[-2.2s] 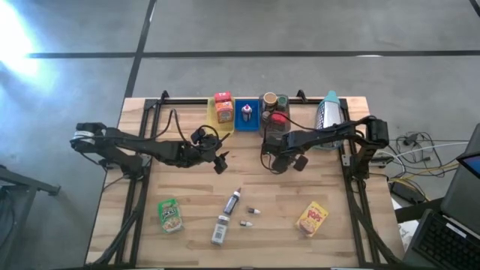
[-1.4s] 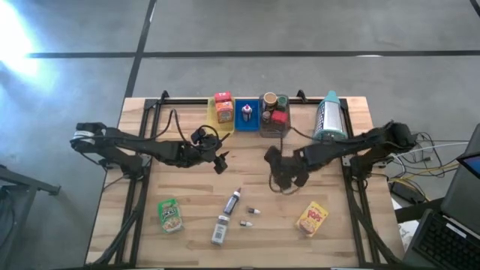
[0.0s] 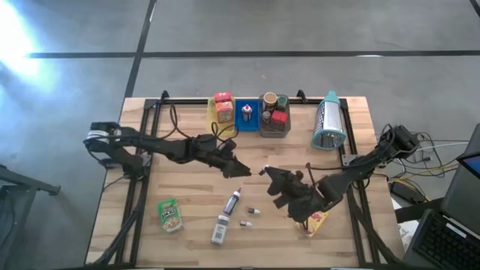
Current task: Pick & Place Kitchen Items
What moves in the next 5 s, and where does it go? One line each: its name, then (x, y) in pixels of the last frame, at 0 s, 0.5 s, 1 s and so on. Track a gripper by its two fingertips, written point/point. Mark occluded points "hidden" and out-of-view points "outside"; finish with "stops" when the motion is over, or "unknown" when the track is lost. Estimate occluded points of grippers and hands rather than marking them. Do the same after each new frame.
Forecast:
small dark bottle with white cap: (263, 170) (262, 177) (260, 183) (259, 186) (258, 186) (258, 186) hidden hidden hidden (258, 186) hidden
robot's left gripper: (250, 170)/(251, 174) (257, 168)/(257, 172) (255, 168)/(256, 173) (246, 167)/(247, 177) (245, 171)/(247, 182) (249, 167)/(256, 176) (256, 172)/(264, 181) (256, 168)/(264, 175) (249, 165)/(256, 174) (248, 161)/(254, 172) (226, 147)/(232, 157)
robot's right gripper: (268, 167)/(266, 167) (266, 168)/(265, 168) (266, 168)/(266, 168) (267, 186)/(267, 186) (272, 184)/(272, 184) (285, 157)/(285, 157) (292, 154)/(292, 154) (298, 152)/(298, 152) (288, 171)/(288, 171) (273, 188)/(273, 188) (267, 188)/(263, 184)

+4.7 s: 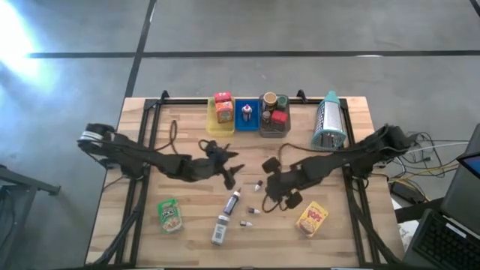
robot's left gripper: (238, 154)/(244, 164) (220, 146)/(226, 156) stops
robot's right gripper: (271, 186)/(270, 185) (266, 190)/(260, 184) (264, 188)/(257, 181) (258, 191)/(252, 185) (259, 193)/(253, 187) (259, 191)/(255, 187) (259, 188)/(257, 187) (264, 185)/(258, 181) stops

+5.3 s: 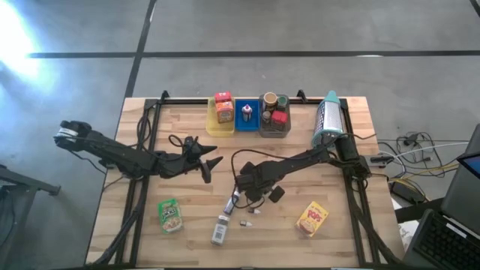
small dark bottle with white cap: hidden hidden hidden (227, 165) (237, 163) (240, 168) (238, 173) stops
robot's right gripper: (261, 186)/(258, 184) (256, 190)/(255, 188) (252, 187)/(251, 185) (227, 172)/(226, 169) (235, 164)/(235, 162) (243, 167)/(243, 165) (237, 172)/(237, 170) (234, 174)/(234, 172) (234, 176)/(235, 172) (234, 175)/(235, 170) (239, 174)/(239, 168)

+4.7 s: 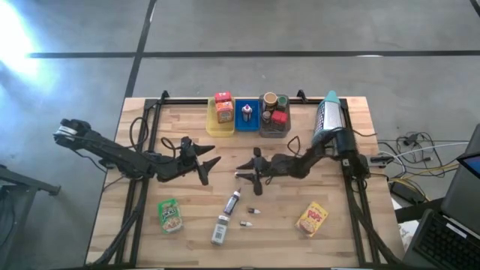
robot's left gripper: (215, 146)/(221, 157) (215, 146)/(221, 157) (215, 147)/(221, 157) (215, 147)/(221, 157) (215, 147)/(221, 157) (195, 133)/(205, 139) (188, 130)/(199, 135) stops

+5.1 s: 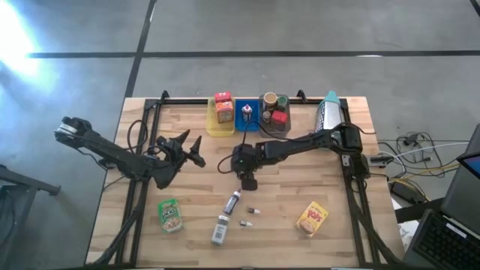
robot's right gripper: (237, 176)/(237, 169) (237, 174)/(236, 170) (238, 173)/(237, 170) (240, 165)/(240, 163) (245, 131)/(246, 129) (247, 118)/(248, 117) (245, 118)/(245, 117) (245, 119)/(246, 117) (244, 122)/(245, 121) stops

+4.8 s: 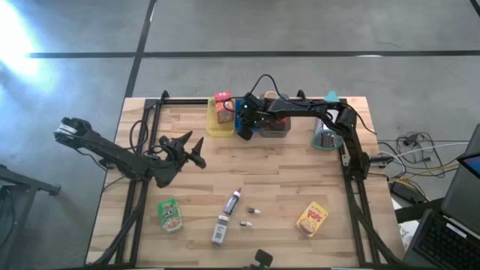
robot's left gripper: (192, 132)/(203, 137) (192, 132)/(203, 137) (192, 132)/(203, 137) (193, 132)/(203, 138) (194, 133)/(204, 139) (194, 134)/(205, 140) (204, 144)/(212, 151) (213, 151)/(222, 161) (216, 160)/(225, 168) (211, 159)/(220, 167) (197, 151)/(208, 157)
robot's right gripper: (242, 125)/(243, 122) (242, 126)/(244, 121) (242, 125)/(245, 120) (244, 125)/(245, 122) (252, 135)/(252, 134) (260, 147)/(260, 147) (276, 155)/(276, 155) (271, 169)/(271, 169) (262, 183)/(262, 182) (253, 199)/(245, 190) (245, 193)/(235, 184)

